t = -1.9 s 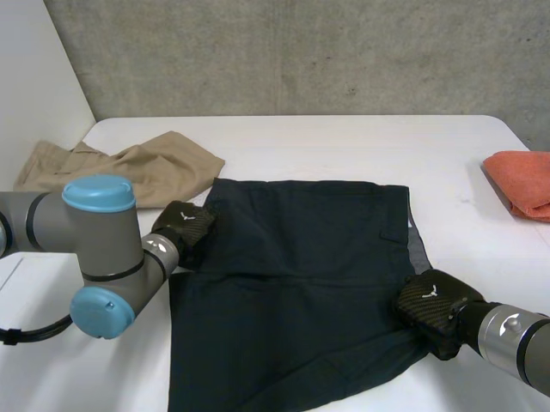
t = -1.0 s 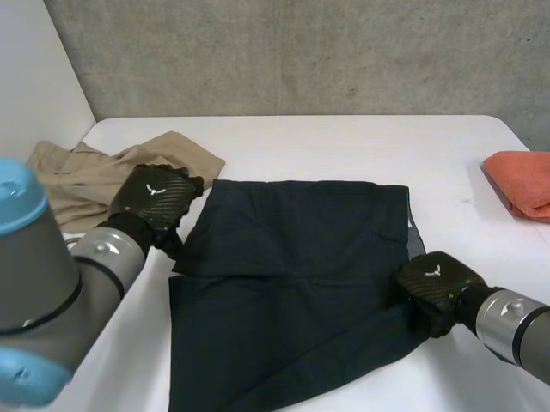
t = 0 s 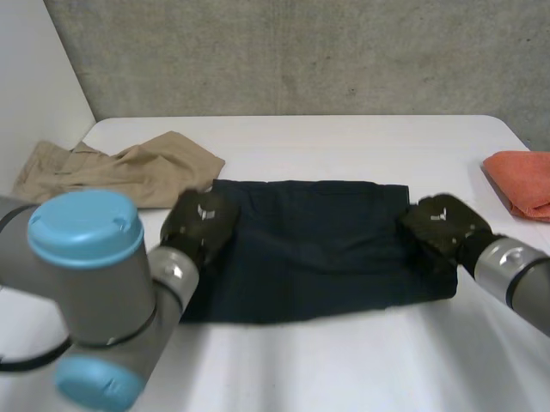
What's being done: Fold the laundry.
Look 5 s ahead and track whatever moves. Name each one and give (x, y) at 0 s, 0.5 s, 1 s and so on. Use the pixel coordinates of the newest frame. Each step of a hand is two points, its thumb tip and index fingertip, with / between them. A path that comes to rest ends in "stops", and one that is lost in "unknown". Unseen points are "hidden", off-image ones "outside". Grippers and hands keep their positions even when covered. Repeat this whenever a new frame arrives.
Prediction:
dark navy shorts: (314, 251) (314, 230) (314, 213) (315, 211) (355, 224) (382, 228) (387, 229) (387, 230) (387, 229) (385, 227) (349, 224)
left robot hand: (215, 253)/(235, 213) (224, 203)/(242, 155) (231, 177)/(247, 120) (228, 245)/(245, 174) (221, 254)/(240, 174) (213, 237)/(232, 155) (218, 238)/(238, 155) (226, 244)/(247, 161) (225, 245)/(246, 164) (227, 248)/(247, 167) (223, 243)/(243, 161)
right robot hand: (421, 257)/(402, 225) (419, 205)/(400, 153) (416, 174)/(399, 114) (412, 231)/(400, 201) (457, 213)/(440, 186) (322, 260)/(283, 227) (375, 273)/(343, 231) (487, 274)/(471, 221) (493, 272)/(478, 218) (502, 253)/(488, 223) (359, 245)/(338, 221)

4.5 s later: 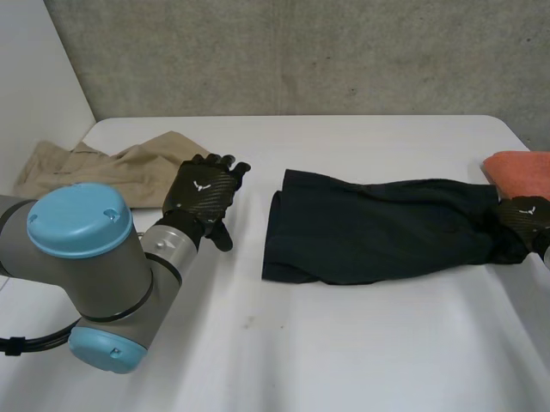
dark navy shorts: (385, 227) (349, 224) (332, 228) (328, 237) (325, 240) (325, 239) (321, 235) (356, 209) (460, 169) (522, 109) (527, 175)
left robot hand: (227, 248)/(247, 167) (223, 243)/(243, 161) (241, 249)/(258, 176) (273, 264)/(286, 203) (285, 236)/(315, 159) (283, 225)/(327, 130) (279, 239)/(327, 142) (279, 238)/(327, 139) (276, 233)/(321, 135) (279, 233)/(322, 133) (278, 228)/(321, 127)
right robot hand: (502, 253)/(488, 223) (359, 245)/(338, 221) (322, 246)/(301, 214) (355, 252)/(338, 205) (384, 245)/(362, 178) (370, 264)/(345, 191) (344, 268)/(321, 209) (376, 219)/(359, 182) (480, 161)/(459, 125) outside outside

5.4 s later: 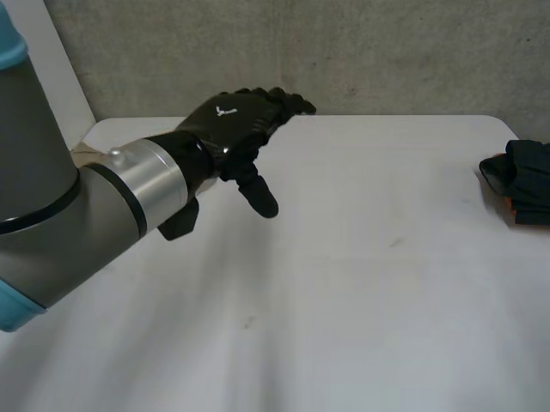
khaki shorts: (116, 179) (116, 179) (118, 178) (191, 208) (287, 249) (296, 244) (306, 238) (366, 243) (384, 246) stops
left robot hand: (272, 214)/(313, 111) (189, 215)/(216, 142) (131, 196)/(143, 153) (182, 191)/(197, 135) (238, 227)/(262, 142) (217, 230)/(239, 148) (195, 232)/(216, 155) (188, 237)/(208, 162) (187, 266)/(207, 190) (185, 272)/(206, 193) (203, 282)/(226, 205)
right robot hand: outside outside (371, 286)/(339, 207) (392, 278)/(364, 200) (412, 267)/(389, 193) (427, 255)/(406, 195) (441, 243)/(424, 198) (513, 245)/(493, 193) (368, 240)/(318, 186) (335, 205)/(295, 172) (352, 209)/(309, 159)

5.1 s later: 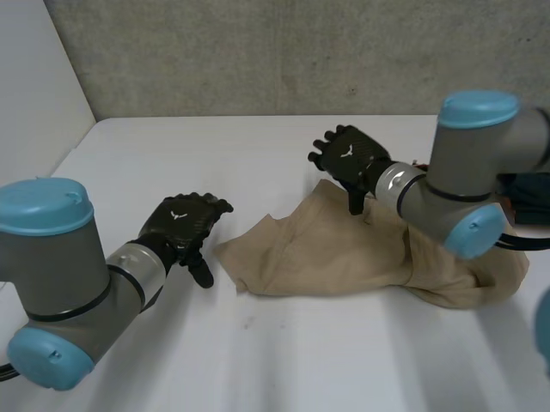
khaki shorts: (382, 247) (382, 250) (382, 245) (391, 247) (336, 179) (301, 165) (304, 212) (301, 232) (300, 224) (300, 216) (304, 211)
left robot hand: (208, 285)/(231, 209) (205, 290)/(228, 213) (210, 288)/(234, 214) (235, 261)/(249, 222) outside outside (225, 122)/(236, 72) (226, 229)/(251, 159) (229, 281)/(251, 215) (230, 299)/(247, 243) (223, 270)/(238, 232)
right robot hand: (356, 212)/(311, 156) (337, 215)/(309, 191) (361, 187)/(339, 165) (409, 201)/(393, 181) (475, 94)/(468, 77) (457, 55)/(452, 35) (412, 128)/(399, 83) (433, 235)/(404, 165) (418, 262)/(388, 206) (404, 271)/(378, 229) (407, 245)/(394, 225)

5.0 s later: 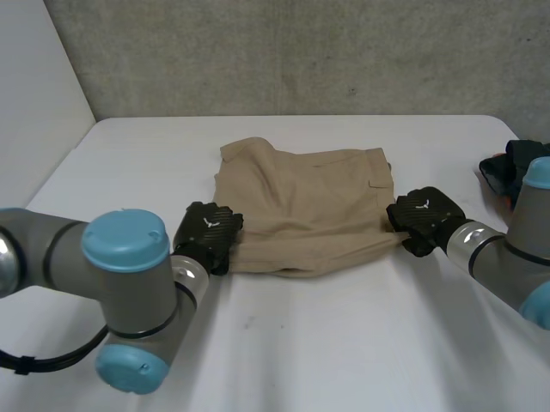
khaki shorts: (304, 211) (308, 288) (327, 230) (327, 226) (331, 225) (331, 228) (314, 237) (306, 243) (306, 243) (305, 243) (341, 213)
left robot hand: (223, 270)/(238, 232) (196, 379)/(223, 346) (245, 179)/(258, 144) (248, 209)/(269, 150) (250, 230)/(277, 151) (238, 219)/(262, 135) (255, 214)/(274, 131) (271, 217)/(296, 134) (273, 224)/(310, 136) (274, 232)/(324, 138) (275, 234)/(329, 137)
right robot hand: (407, 245)/(394, 225) (449, 352)/(410, 326) (420, 215)/(400, 189) (423, 245)/(409, 213) (441, 256)/(431, 225) (382, 228)/(361, 203) (332, 220)/(306, 162) (337, 230)/(312, 154) (335, 252)/(307, 178) (333, 274)/(302, 202) (370, 241)/(344, 179)

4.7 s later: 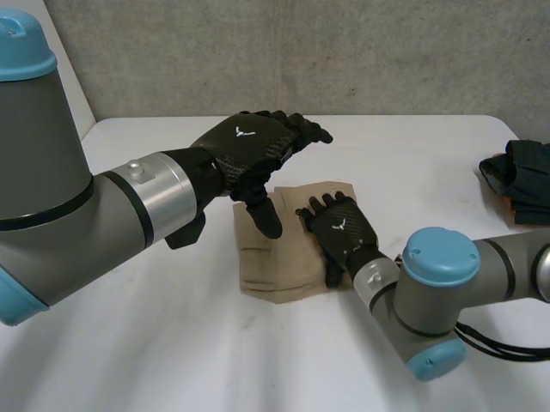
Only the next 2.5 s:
khaki shorts: (305, 243) (364, 194) (423, 144) (471, 133) (512, 148) (536, 156)
left robot hand: (275, 235)/(330, 139) (275, 233)/(328, 136) (275, 230)/(326, 133) (276, 227)/(326, 129) (279, 224)/(328, 124) (280, 222)/(328, 121)
right robot hand: (332, 283)/(300, 212) (396, 212)/(373, 157) (461, 142)/(445, 101) outside outside outside

